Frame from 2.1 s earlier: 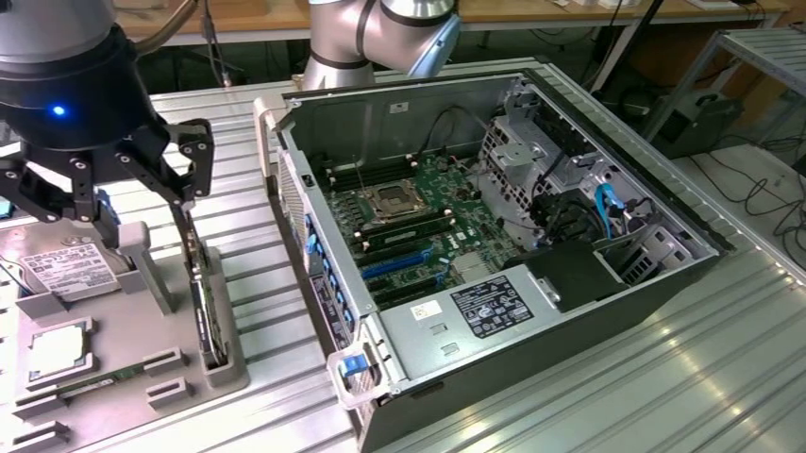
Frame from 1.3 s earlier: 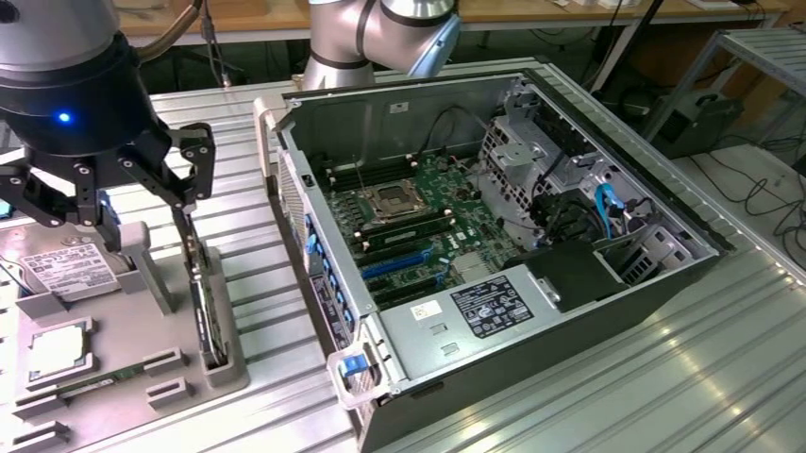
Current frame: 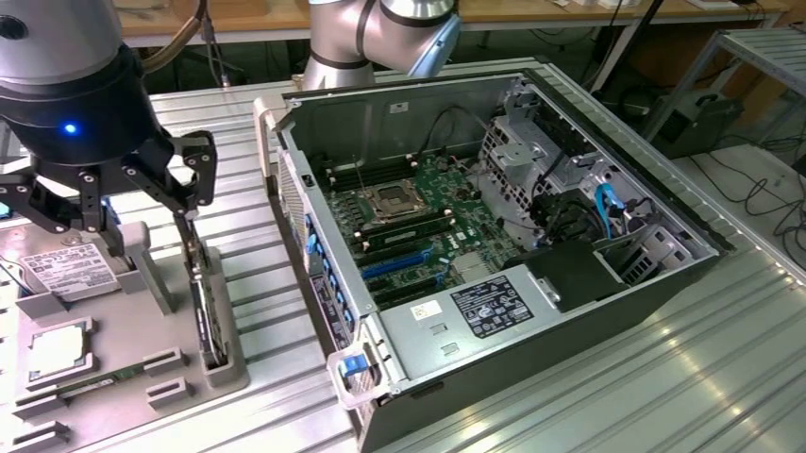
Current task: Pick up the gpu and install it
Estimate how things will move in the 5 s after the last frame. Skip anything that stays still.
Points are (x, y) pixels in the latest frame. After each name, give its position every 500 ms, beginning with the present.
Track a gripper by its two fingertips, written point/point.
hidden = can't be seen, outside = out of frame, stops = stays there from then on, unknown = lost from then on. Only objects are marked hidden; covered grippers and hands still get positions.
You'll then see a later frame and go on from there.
gripper: (186, 235)/(123, 249) (189, 240)/(126, 254) (192, 247)/(131, 260) (195, 253)/(135, 266) (197, 259)/(139, 272) (199, 263)/(142, 277) (200, 267)/(144, 281) (202, 272)/(147, 286) (204, 276)/(149, 290) (205, 279)/(151, 293) (207, 283)/(154, 297)

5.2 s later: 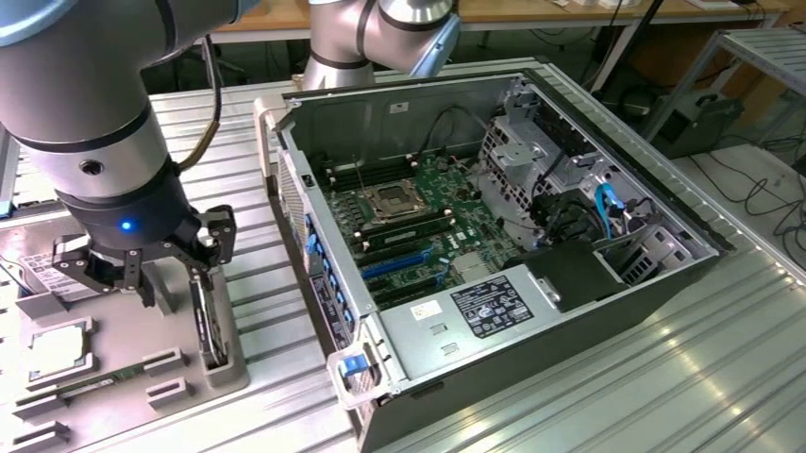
gripper: (207, 285)/(154, 299) (210, 286)/(157, 300) (212, 285)/(159, 301) (216, 287)/(164, 303) (223, 297)/(172, 313) (225, 303)/(175, 319) (227, 307)/(178, 323) (227, 309)/(178, 325) (228, 309)/(179, 325) (229, 305)/(181, 321) (225, 309)/(187, 321)

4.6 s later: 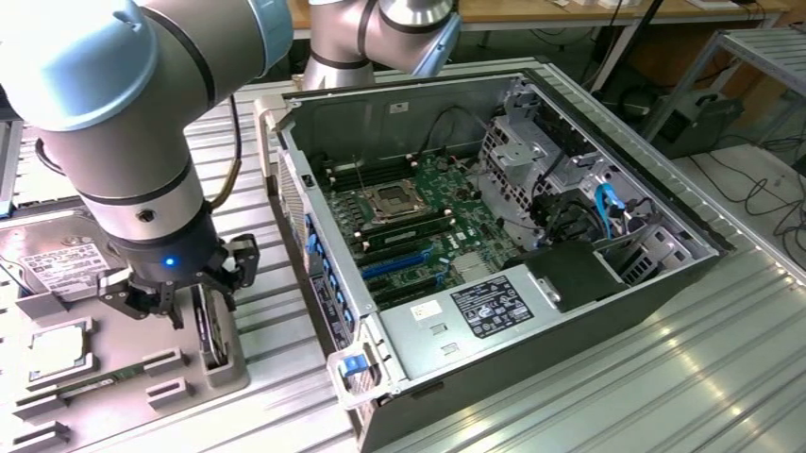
gripper: (229, 306)/(182, 321) (224, 310)/(189, 321) (221, 311)/(193, 320) (219, 312)/(195, 320) (216, 314)/(199, 319) (216, 314)/(199, 319) (216, 314)/(199, 319) (216, 314)/(199, 319) (216, 314)/(199, 319) (215, 312)/(198, 318) (213, 306)/(195, 312)

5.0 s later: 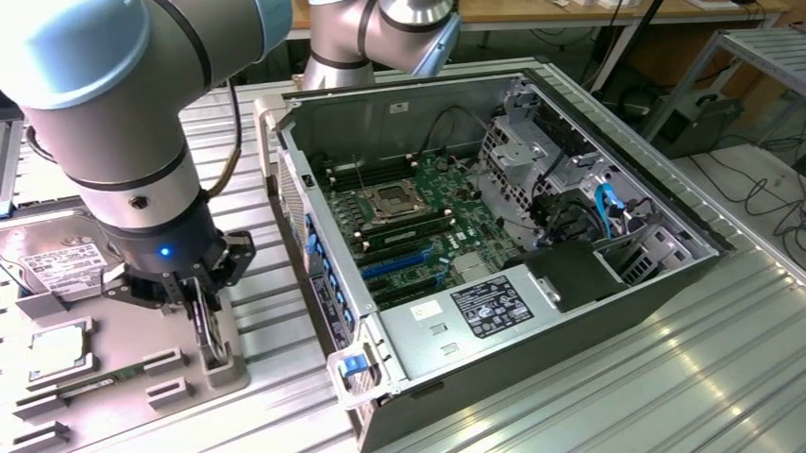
graphics card: (204, 305) (201, 301) (198, 297) (197, 294) (195, 291) (193, 287) (190, 281) (187, 276) (185, 272) (183, 268) (182, 265)
gripper: (213, 306)/(195, 312) (211, 301)/(193, 307) (210, 298)/(192, 303) (208, 294)/(190, 300) (207, 290)/(188, 296) (205, 286)/(186, 291) (202, 278)/(183, 284) (200, 274)/(180, 280) (199, 271)/(179, 277) (197, 266)/(177, 272) (196, 264)/(176, 269)

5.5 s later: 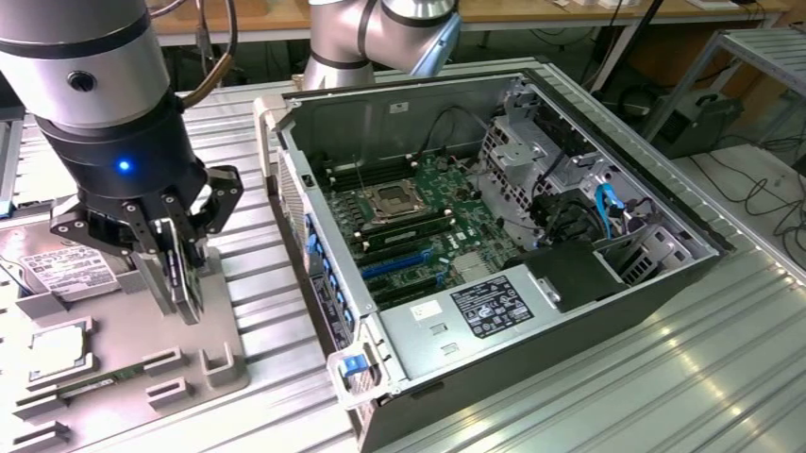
graphics card: (181, 263) (179, 258) (177, 253) (175, 249) (173, 244) (171, 239) (168, 234) (166, 229) (165, 226) (163, 223) (162, 219)
gripper: (196, 261)/(175, 267) (194, 257)/(173, 263) (192, 252)/(170, 258) (190, 247)/(168, 253) (188, 243)/(166, 248) (187, 238)/(164, 244) (185, 234)/(162, 240) (183, 230)/(160, 236) (182, 227)/(159, 233) (181, 223)/(157, 229) (180, 220)/(155, 226)

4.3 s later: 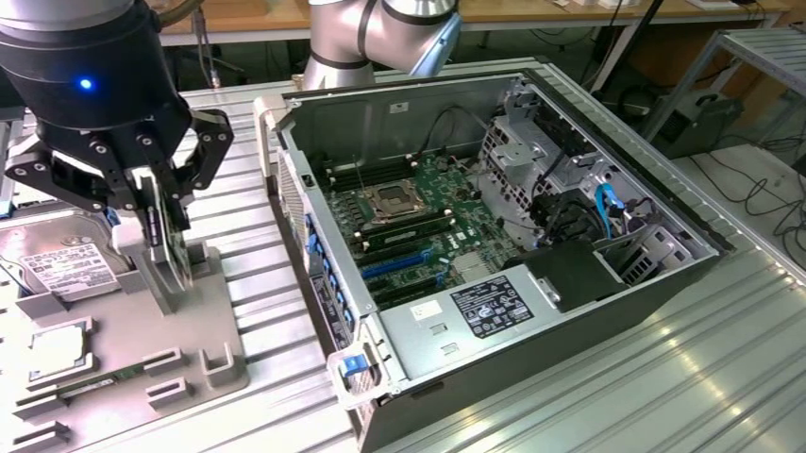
graphics card: (164, 224) (162, 221) (161, 217) (160, 214) (159, 211) (158, 209) (155, 203) (151, 195) (148, 187) (145, 180) (138, 165)
gripper: (181, 224)/(157, 230) (180, 221)/(156, 227) (179, 219)/(155, 225) (178, 217)/(154, 222) (177, 214)/(153, 220) (176, 212)/(151, 217) (174, 205)/(149, 211) (171, 199)/(146, 205) (168, 190)/(141, 195) (165, 181)/(137, 187) (160, 169)/(132, 175)

